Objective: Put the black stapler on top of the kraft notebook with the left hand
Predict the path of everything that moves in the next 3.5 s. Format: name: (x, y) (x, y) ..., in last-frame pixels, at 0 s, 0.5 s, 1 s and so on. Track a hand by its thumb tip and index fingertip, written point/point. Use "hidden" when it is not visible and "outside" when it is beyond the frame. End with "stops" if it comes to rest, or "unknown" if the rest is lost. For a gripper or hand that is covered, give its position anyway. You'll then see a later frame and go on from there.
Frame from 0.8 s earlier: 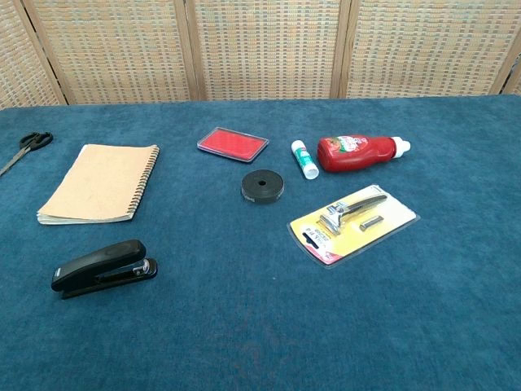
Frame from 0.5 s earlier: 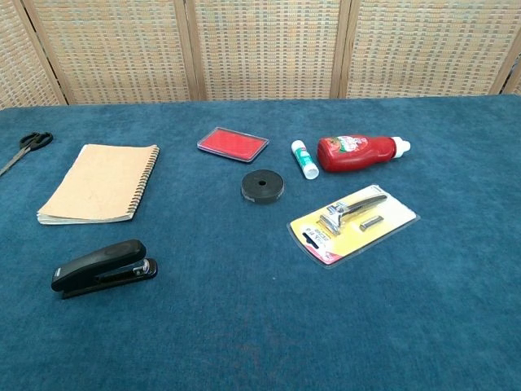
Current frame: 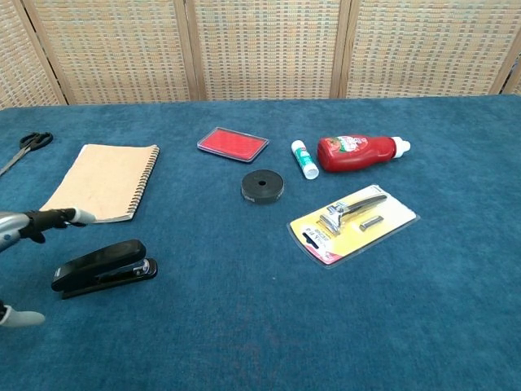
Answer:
black stapler: (104, 269) (104, 269) (99, 264) (85, 214) (76, 161) (86, 149) (98, 166) (100, 173)
left robot hand: (43, 319)/(94, 219) (88, 314)/(108, 248) (85, 283)/(90, 251) (72, 233)/(75, 200) (66, 177)/(63, 146) (79, 162)/(73, 136) (99, 180)/(92, 147) (74, 157)/(62, 97)

